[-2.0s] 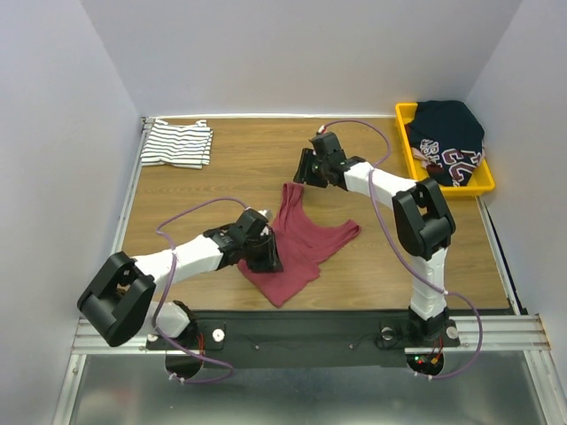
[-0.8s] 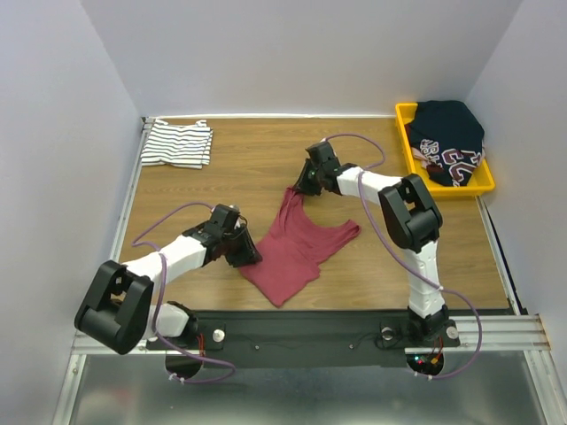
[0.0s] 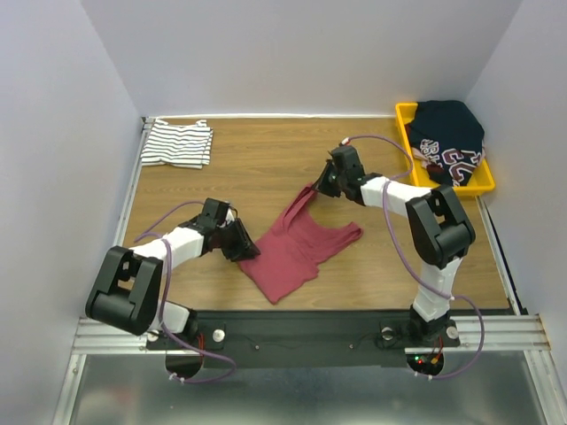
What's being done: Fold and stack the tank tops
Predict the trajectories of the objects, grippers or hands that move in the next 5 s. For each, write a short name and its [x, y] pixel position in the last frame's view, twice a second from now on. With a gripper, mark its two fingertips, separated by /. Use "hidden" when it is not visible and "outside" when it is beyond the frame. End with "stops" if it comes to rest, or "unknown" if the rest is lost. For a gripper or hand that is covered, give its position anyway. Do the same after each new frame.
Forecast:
robot's left gripper: [251, 257]/[259, 252] [253, 254]/[260, 250] [253, 252]/[260, 249] [252, 251]/[259, 248] [252, 251]/[259, 247] [252, 250]/[259, 247] [250, 248]/[257, 245] [249, 245]/[257, 241] [231, 229]/[243, 223] [228, 254]/[239, 247] [231, 248]/[240, 242]
robot's right gripper: [314, 187]/[314, 187] [323, 199]/[323, 199] [325, 192]/[332, 195] [311, 175]/[320, 178] [319, 195]/[325, 196] [323, 202]/[333, 203] [337, 198]/[337, 198] [342, 199]/[343, 200] [329, 196]/[346, 199] [256, 284]/[264, 280] [249, 284]/[259, 278]

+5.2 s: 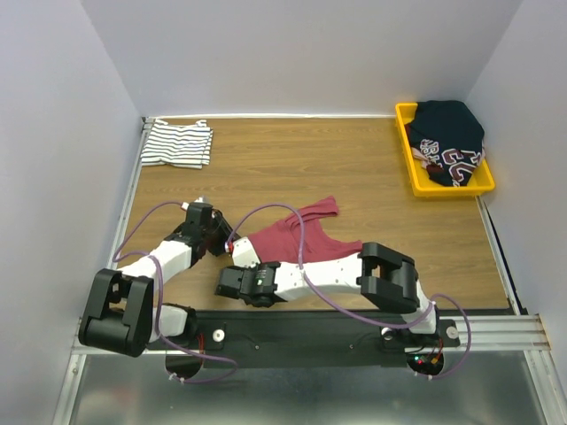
red tank top: [291, 250] [291, 250] [283, 252] [265, 255] [276, 254] [291, 253] [300, 253] [302, 253] [303, 254] [305, 254] [308, 253]
robot's left gripper: [232, 245]/[241, 239] [233, 243]/[237, 240] [234, 243]/[234, 243] [214, 223]/[214, 223] [251, 198]/[251, 198] [301, 205]/[301, 205] [321, 214]/[322, 214] [312, 195]/[325, 191] [255, 232]/[271, 223] [266, 254]/[280, 246] [280, 249]/[283, 247]
robot's right gripper: [252, 289]/[263, 284] [254, 290]/[264, 285] [259, 288]/[260, 287] [225, 288]/[225, 287] [257, 260]/[258, 260] [300, 269]/[301, 269] [321, 277]/[325, 278] [320, 268]/[338, 272] [310, 255]/[328, 255] [313, 269]/[329, 267] [311, 269]/[327, 268]

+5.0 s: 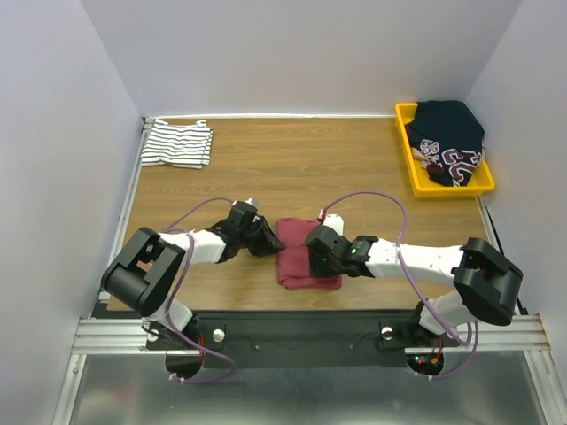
red tank top: [308, 253] [297, 235] [270, 178] [235, 156] [210, 149] [196, 145] [185, 140] [173, 137] [168, 137] stops
black-and-white striped tank top: [177, 144] [177, 144] [177, 144] [177, 144] [176, 144] [172, 144] [167, 144] stops
robot's left gripper: [280, 249]/[283, 247] [278, 216]/[279, 216] [250, 165]/[250, 165] [206, 141]/[207, 141] [189, 134]/[190, 134] [179, 122]/[179, 122] [162, 120]/[162, 120] [147, 116]/[148, 116] [142, 120]/[142, 120] [131, 131]/[150, 122] [157, 97]/[182, 85]
robot's right gripper: [311, 269]/[327, 268] [296, 232]/[320, 231] [288, 211]/[311, 209] [282, 208]/[304, 206] [281, 215]/[302, 212] [280, 218]/[300, 215] [277, 220]/[296, 217] [277, 226]/[295, 223] [275, 225]/[293, 222] [274, 225]/[294, 222] [277, 205]/[299, 203]

